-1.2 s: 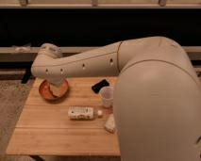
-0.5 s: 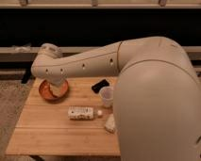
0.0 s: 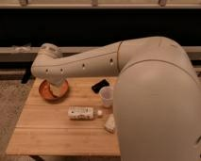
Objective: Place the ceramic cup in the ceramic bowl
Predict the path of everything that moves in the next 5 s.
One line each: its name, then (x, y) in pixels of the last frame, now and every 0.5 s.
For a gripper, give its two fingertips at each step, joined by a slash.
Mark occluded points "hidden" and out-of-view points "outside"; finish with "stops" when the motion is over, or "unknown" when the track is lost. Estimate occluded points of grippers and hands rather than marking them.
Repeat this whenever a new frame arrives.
translucent white cup: (107, 96) (107, 96) (107, 96) (107, 96) (107, 96) (107, 96) (107, 96) (107, 96) (107, 92) (94, 84) (77, 77)
robot's right gripper: (58, 95)/(66, 74) (58, 95)/(66, 74) (57, 95)/(66, 74) (72, 94)/(81, 74) (87, 96)/(98, 79) (92, 101)/(105, 86) (92, 106)/(106, 92) (96, 108)/(105, 98) (99, 99)/(101, 96) (88, 86)/(88, 85) (70, 79)/(70, 78)

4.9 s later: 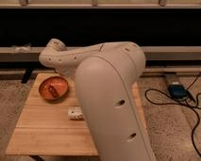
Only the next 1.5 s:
robot's right gripper: (74, 80)/(74, 79) (55, 80)/(55, 77) (53, 90)/(54, 78) (57, 91)/(58, 74)

